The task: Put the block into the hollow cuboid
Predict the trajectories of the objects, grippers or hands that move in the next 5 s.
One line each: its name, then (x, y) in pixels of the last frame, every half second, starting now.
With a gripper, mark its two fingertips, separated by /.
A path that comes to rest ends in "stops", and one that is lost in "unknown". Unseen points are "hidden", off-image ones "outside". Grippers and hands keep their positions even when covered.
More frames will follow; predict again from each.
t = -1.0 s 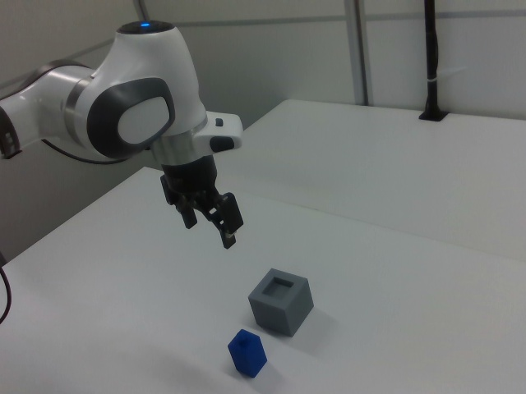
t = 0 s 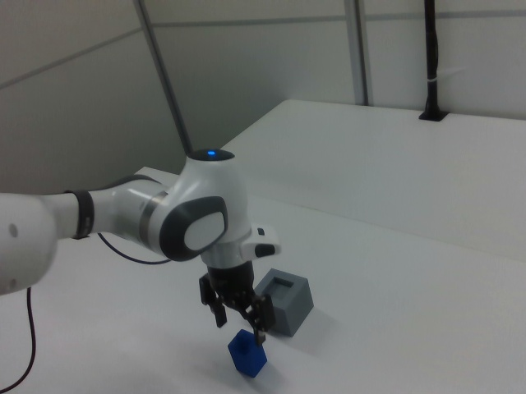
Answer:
blue block: (247, 353) (252, 356) (253, 339) (258, 312) (267, 271) (269, 273) (270, 275) (272, 277) (267, 281) stops
gripper: (261, 342)/(225, 326) (264, 365)/(235, 350) (258, 357)/(240, 348) (261, 300)/(242, 293) (273, 271)/(253, 267) (281, 273)/(261, 269) (281, 280)/(262, 276) (278, 281)/(259, 275) (273, 283)/(255, 276) (270, 287)/(252, 279) (270, 286)/(252, 278)

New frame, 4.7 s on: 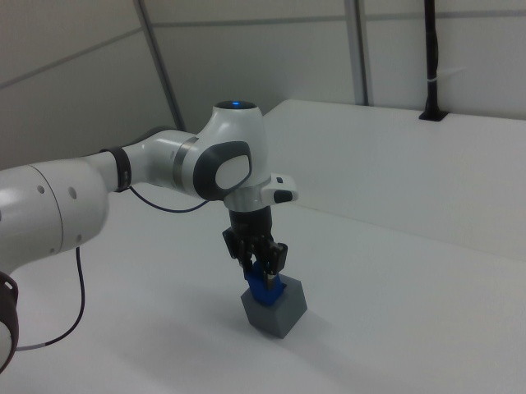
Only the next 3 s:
gripper: (270, 287)/(252, 279) (272, 281)/(255, 273) (274, 282)/(256, 274) (271, 284)/(253, 277) (276, 283)/(247, 272) (256, 243)/(221, 230) (238, 231)/(201, 219)

